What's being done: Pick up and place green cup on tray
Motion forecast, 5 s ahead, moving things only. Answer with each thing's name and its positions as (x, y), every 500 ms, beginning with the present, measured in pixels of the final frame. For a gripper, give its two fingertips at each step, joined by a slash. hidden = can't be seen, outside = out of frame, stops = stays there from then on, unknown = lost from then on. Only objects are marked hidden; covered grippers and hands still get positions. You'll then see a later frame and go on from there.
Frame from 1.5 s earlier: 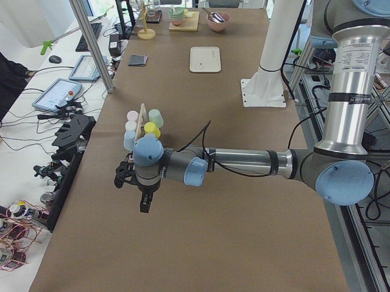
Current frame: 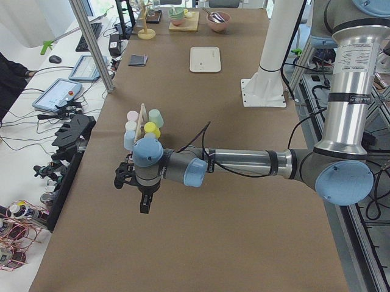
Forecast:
robot's left gripper: (147, 208)/(153, 187) (144, 209)/(150, 188) (140, 197)/(147, 177) (145, 164)/(155, 148) (161, 135)/(171, 121) (172, 108)/(183, 98) (181, 89)/(195, 87) (179, 91)/(193, 99) (174, 91)/(185, 103) (168, 98)/(176, 111) (165, 104)/(170, 117)
robot's right gripper: (198, 5)/outside (197, 6)/(196, 1) (195, 10)/(195, 5) (195, 24)/(195, 20) (194, 34)/(195, 30) (194, 41)/(195, 38) (193, 46)/(194, 43) (195, 49)/(196, 46) stops

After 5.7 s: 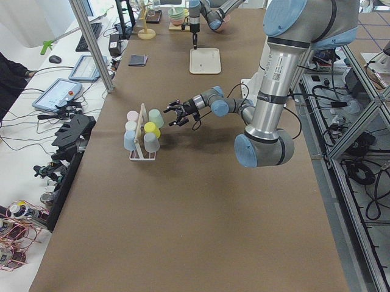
green cup: (156, 118) (156, 118) (156, 118) (156, 118) (156, 118) (156, 118) (156, 118) (155, 118) (154, 116) (153, 113) (152, 111)
cream tray: (205, 61) (204, 62) (203, 62) (198, 68) (194, 75) (191, 81) (194, 85) (191, 89) (190, 90) stops
robot's left gripper: (164, 113)/(169, 125) (163, 111)/(167, 123) (161, 113)/(165, 124) (159, 113)/(164, 125) (157, 111)/(161, 123) (156, 111)/(160, 123) (154, 114)/(158, 125) (153, 115)/(156, 125) (152, 114)/(155, 123) (151, 111)/(153, 120) (150, 107)/(152, 116)
robot's right gripper: (196, 49)/(196, 49) (196, 49)/(196, 49) (196, 50)/(196, 50) (190, 53)/(190, 53) (186, 60)/(186, 60) (186, 67)/(186, 67) (185, 70)/(185, 70) (181, 74)/(181, 74) stops

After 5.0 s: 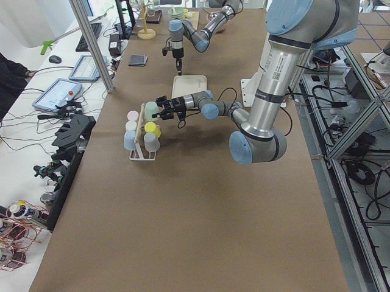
green cup: (152, 111) (150, 101) (148, 91) (148, 84) (153, 84) (160, 81) (167, 77) (175, 73) (180, 76) (184, 79) (187, 81)
robot's left gripper: (150, 107)/(152, 116) (148, 100)/(150, 109) (144, 85)/(146, 94) (146, 77)/(146, 88) (150, 80)/(153, 91) (155, 79)/(162, 86) (164, 77)/(173, 79) (174, 70)/(183, 69) (180, 75)/(188, 72) (183, 80)/(191, 75) (185, 81)/(193, 77)
robot's right gripper: (181, 76)/(181, 75) (181, 76)/(182, 73) (177, 67)/(178, 62) (175, 45)/(175, 40) (176, 20)/(175, 14) (184, 2)/outside (198, 1)/outside (202, 1)/outside stops

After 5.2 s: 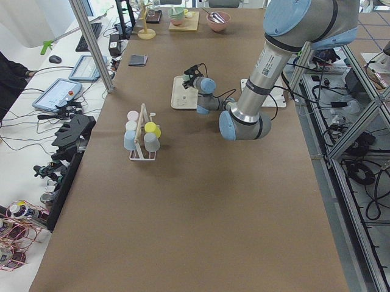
robot's left gripper: (186, 82)/(193, 77) (186, 82)/(194, 77) (185, 82)/(196, 76) (185, 82)/(197, 76) (184, 77)/(196, 71) (170, 73)/(182, 66) (152, 58)/(164, 52) (126, 73)/(138, 66) (119, 122)/(128, 110) (140, 172)/(142, 152) (165, 206)/(163, 184)

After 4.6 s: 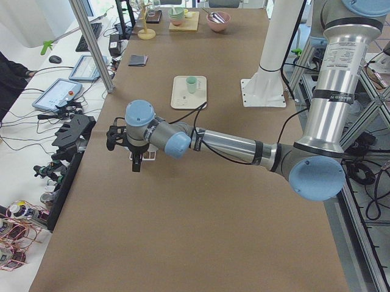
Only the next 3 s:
robot's left gripper: (142, 176)/(144, 156) (167, 208)/(165, 187) (169, 215)/(168, 193) (166, 220)/(167, 197) (169, 225)/(170, 202) stops

